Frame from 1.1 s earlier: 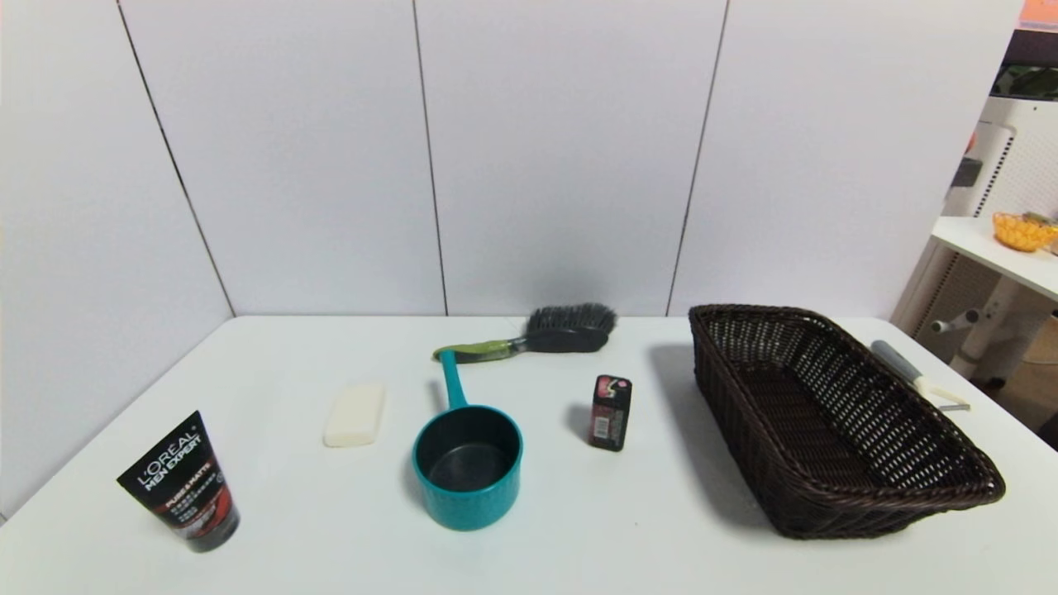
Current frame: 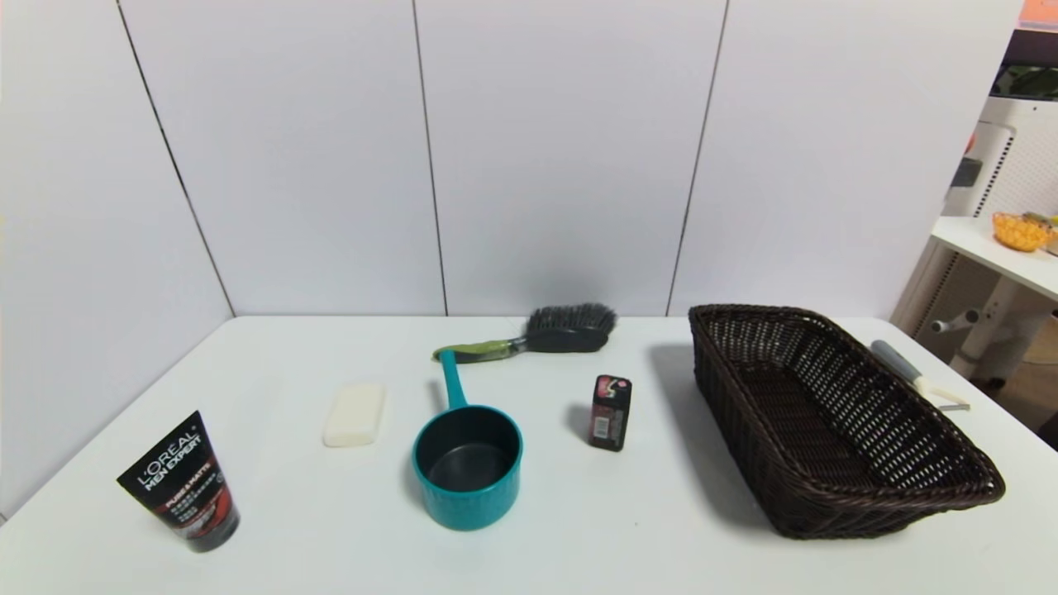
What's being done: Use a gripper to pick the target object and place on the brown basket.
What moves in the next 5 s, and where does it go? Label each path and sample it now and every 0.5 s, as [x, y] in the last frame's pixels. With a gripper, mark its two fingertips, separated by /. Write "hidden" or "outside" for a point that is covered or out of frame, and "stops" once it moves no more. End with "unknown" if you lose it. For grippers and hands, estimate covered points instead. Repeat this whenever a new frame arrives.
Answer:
teal saucepan: [466, 459] [466, 459] [466, 459] [466, 459] [466, 459] [466, 459] [466, 459] [466, 459] [468, 453] [489, 405] [660, 333]
robot's right gripper: outside outside [916, 17]/[1005, 17] [590, 131]/[672, 101] [483, 303]/[553, 255] [484, 414]/[541, 362] [475, 440]/[527, 390] [485, 434]/[514, 406] [501, 406]/[503, 404] [521, 355]/[523, 353] [711, 214]/[714, 212]

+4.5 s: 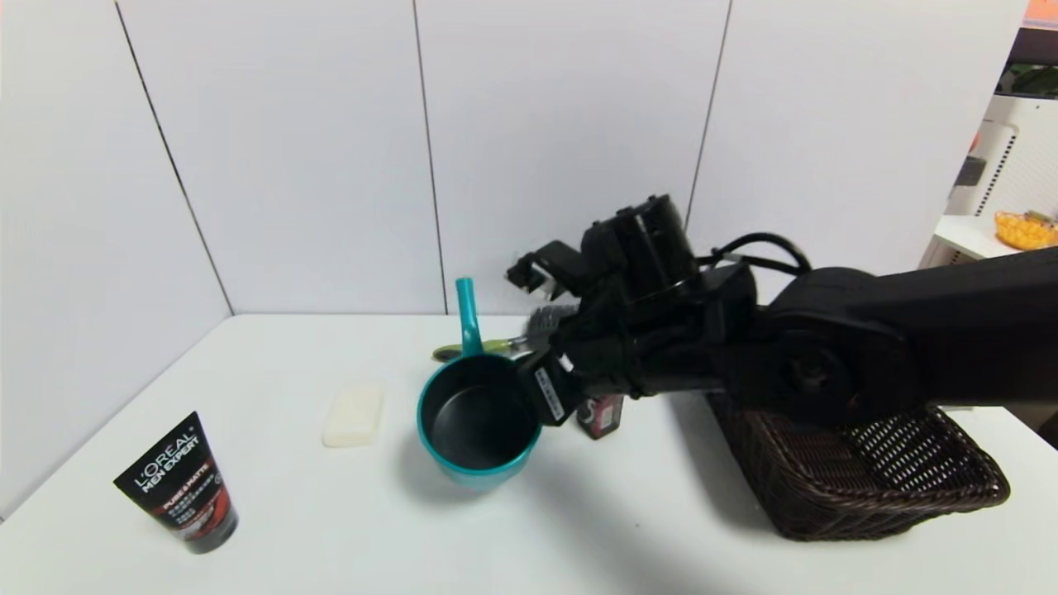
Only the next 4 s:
teal saucepan: [478, 410] [648, 338] [819, 266] [831, 331] [820, 417] [818, 428] stops
robot's right gripper: [518, 362]/[520, 360] [694, 219]/[696, 218] [892, 220]/[895, 219] [883, 306]/[892, 304] [876, 307]/[925, 294] [962, 274]/[1042, 254] [1055, 489]/outside outside outside

